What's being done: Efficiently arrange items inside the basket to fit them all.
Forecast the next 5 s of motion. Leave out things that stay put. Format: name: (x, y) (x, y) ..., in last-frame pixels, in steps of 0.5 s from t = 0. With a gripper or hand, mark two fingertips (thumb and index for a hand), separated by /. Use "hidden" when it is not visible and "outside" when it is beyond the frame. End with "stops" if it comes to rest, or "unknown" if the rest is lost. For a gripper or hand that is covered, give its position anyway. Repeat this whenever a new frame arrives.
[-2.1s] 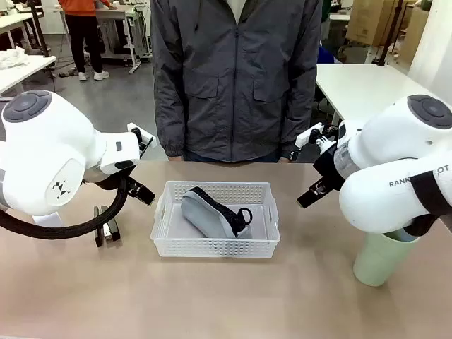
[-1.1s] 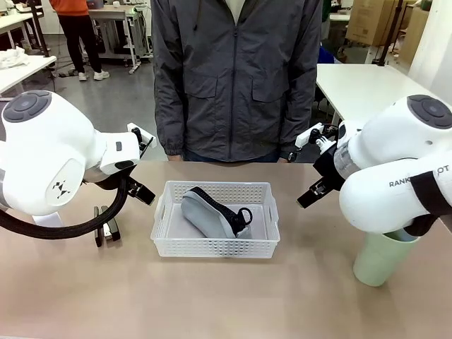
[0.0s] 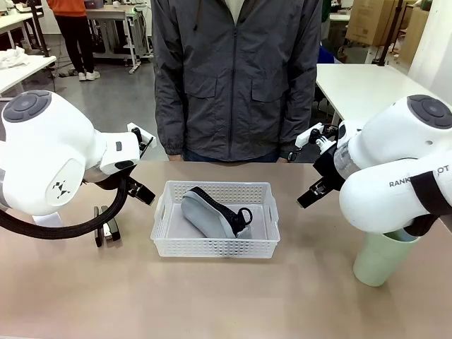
gray zippered pouch: (215, 215) (215, 215) (215, 215) (215, 215) (224, 211) (248, 201) (251, 208) (252, 213) stops
hand on the left: (184, 172)/(179, 180) (184, 172)/(179, 180) (189, 168)/(184, 177) (195, 180)/(190, 191) (209, 179)/(205, 194) (237, 161)/(234, 178) (235, 160)/(232, 171) (216, 162)/(213, 170) (174, 169)/(169, 178) (150, 173)/(145, 182) (156, 172)/(151, 180)
hand on the right: (274, 174)/(278, 182) (275, 174)/(278, 182) (268, 167)/(271, 177) (228, 187)/(242, 195) (214, 195)/(232, 201) (239, 183)/(253, 189) (248, 179)/(262, 188) (258, 175)/(268, 185) (267, 169)/(271, 178) (254, 165)/(258, 175) (251, 167)/(256, 177)
robot's left gripper: (151, 203)/(127, 187) (152, 192)/(125, 178) (110, 133)/(87, 139) outside outside outside outside outside outside outside outside
robot's right gripper: (323, 187)/(299, 203) (316, 183)/(288, 192) (342, 142)/(324, 121) outside outside outside outside stops

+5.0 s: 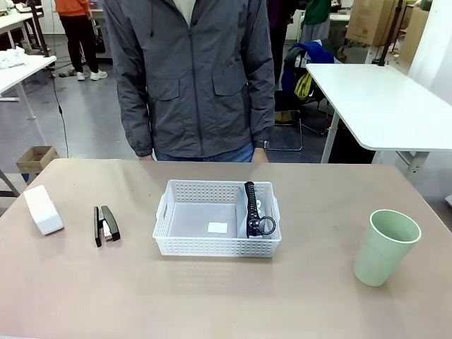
white digital clock: (44, 210) (44, 210) (44, 210) (44, 210) (44, 210) (44, 210) (44, 210) (43, 210) (42, 210) (39, 202) (20, 145)
hand on the left: (156, 172)/(151, 180) (167, 170)/(162, 179) (185, 170)/(180, 178) (191, 168)/(186, 177) (192, 167)/(187, 176) (191, 167)/(187, 176) (191, 167)/(187, 176) (191, 166)/(186, 175) (191, 165)/(186, 174) stops
hand on the right: (251, 167)/(256, 177) (260, 168)/(264, 178) (275, 170)/(279, 179) (279, 171)/(283, 179) (278, 172)/(283, 180) (277, 171)/(281, 180) (275, 171)/(279, 180) (273, 171)/(278, 179) (272, 170)/(276, 179) (270, 169)/(275, 179) (276, 170)/(280, 179)
robot's left gripper: outside (3, 164)/outside (5, 170)/outside (17, 176)/outside (37, 189)/outside (52, 197)/(13, 211) (58, 207)/(21, 221) (61, 209)/(25, 224) (50, 217)/(44, 220) (54, 204)/(34, 213) (31, 145)/(10, 155)

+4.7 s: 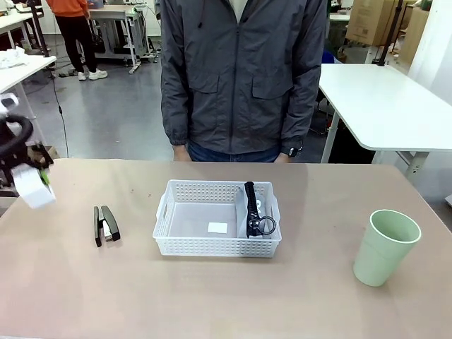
white digital clock: (31, 184) (12, 119) (54, 140) (51, 139) (84, 147) (151, 171) (191, 203) (186, 203) (184, 205) (186, 207) (189, 208)
robot's left gripper: (48, 185)/(28, 195) (29, 123)/(11, 132) (69, 148)/(63, 151) (68, 148)/(60, 152) (93, 154)/(80, 155) (183, 173)/(170, 171) (202, 211)/(189, 205) (191, 215)/(181, 205) (191, 217)/(182, 207) (191, 222)/(185, 213) (192, 220)/(185, 210)

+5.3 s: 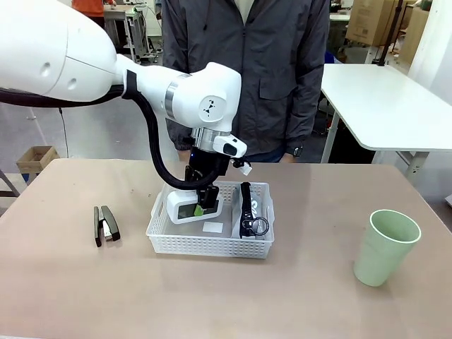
white digital clock: (195, 206) (195, 208) (194, 211) (191, 212) (191, 212) (191, 212) (199, 214) (224, 215) stops
hand on the left: (195, 167)/(190, 177) (195, 167)/(190, 177) (195, 167)/(190, 177) (195, 167)/(190, 177) (194, 163)/(191, 173) (193, 153)/(193, 163) (199, 198)/(177, 216) (219, 188)/(210, 211) (196, 139)/(193, 147) (174, 161)/(169, 170) (163, 170)/(158, 179)
hand on the right: (278, 169)/(282, 179) (278, 169)/(282, 179) (278, 169)/(282, 179) (278, 169)/(282, 179) (267, 162)/(270, 171) (240, 142)/(239, 151) (203, 171)/(205, 192) (219, 171)/(226, 184) (242, 132)/(237, 141) (249, 156)/(251, 165) (255, 164)/(260, 174)
robot's left gripper: (198, 217)/(191, 208) (198, 220)/(192, 211) (198, 220)/(190, 207) (203, 215)/(190, 198) (192, 157)/(178, 153) (64, 128)/(61, 140) outside outside outside outside outside

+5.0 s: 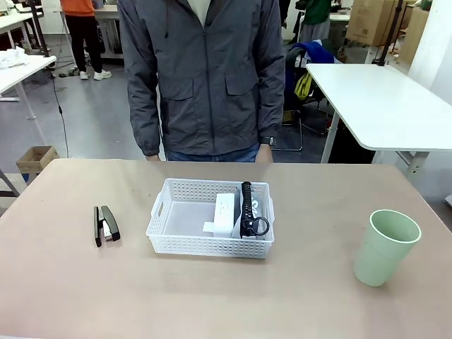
hand on the left: (163, 170)/(158, 179) (167, 169)/(162, 178) (166, 169)/(161, 178) (182, 168)/(177, 177) (189, 167)/(184, 176) stops
hand on the right: (255, 164)/(260, 174) (254, 167)/(259, 177) (254, 168)/(259, 177) (268, 169)/(273, 178) (275, 170)/(279, 179) stops
robot's left gripper: outside (54, 164)/(28, 195) (122, 222)/(85, 234) (106, 226)/(69, 226) (116, 221)/(80, 226) (114, 223)/(77, 226) (124, 207)/(90, 225) (124, 213)/(90, 229) (122, 225)/(87, 238) (110, 231)/(102, 234) (109, 229)/(104, 231)

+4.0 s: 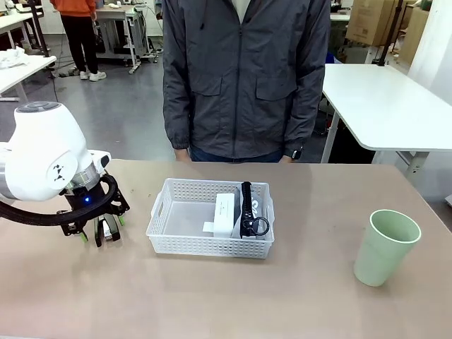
black stapler: (105, 225) (104, 222) (103, 219) (102, 215) (100, 212) (99, 208) (112, 199) (151, 205) (185, 215) (187, 212) (189, 218)
robot's left gripper: (122, 225)/(87, 238) (110, 231)/(102, 234) (109, 229)/(104, 231) (112, 214)/(96, 218) (111, 212)/(95, 217) (111, 212)/(95, 216) (122, 201)/(107, 203) (159, 207)/(146, 203) (200, 222)/(189, 214) (194, 218)/(184, 210) (197, 225)/(187, 218)

